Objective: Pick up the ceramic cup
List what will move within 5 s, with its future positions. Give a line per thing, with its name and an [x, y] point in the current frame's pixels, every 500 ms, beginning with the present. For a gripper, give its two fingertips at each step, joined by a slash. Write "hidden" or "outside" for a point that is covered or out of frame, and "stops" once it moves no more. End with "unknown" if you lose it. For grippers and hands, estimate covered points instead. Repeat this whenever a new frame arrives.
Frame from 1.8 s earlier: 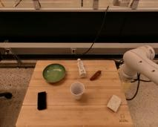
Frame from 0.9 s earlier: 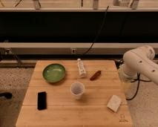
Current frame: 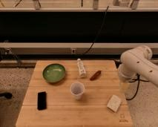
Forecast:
robot's right gripper: [121, 92]/[116, 75] [113, 93]/[107, 75] [108, 95]/[100, 77] [104, 96]/[95, 79] [97, 97]/[87, 81] [92, 101]/[80, 85] [89, 103]/[76, 88] [87, 106]/[75, 91] [87, 107]/[75, 93] [87, 107]/[74, 93] [87, 108]/[74, 94]

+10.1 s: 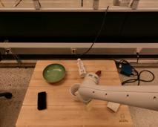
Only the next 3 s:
white ceramic cup: [77, 92] [77, 92] [78, 92] [78, 93] [80, 95] [81, 95] [82, 93]
robot's right gripper: [88, 110]/[76, 96] [88, 111]/[76, 96] [88, 111]/[77, 96] [89, 111]/[77, 96] [86, 107]/[81, 100] [85, 102]/[84, 101] [86, 100]/[85, 99]

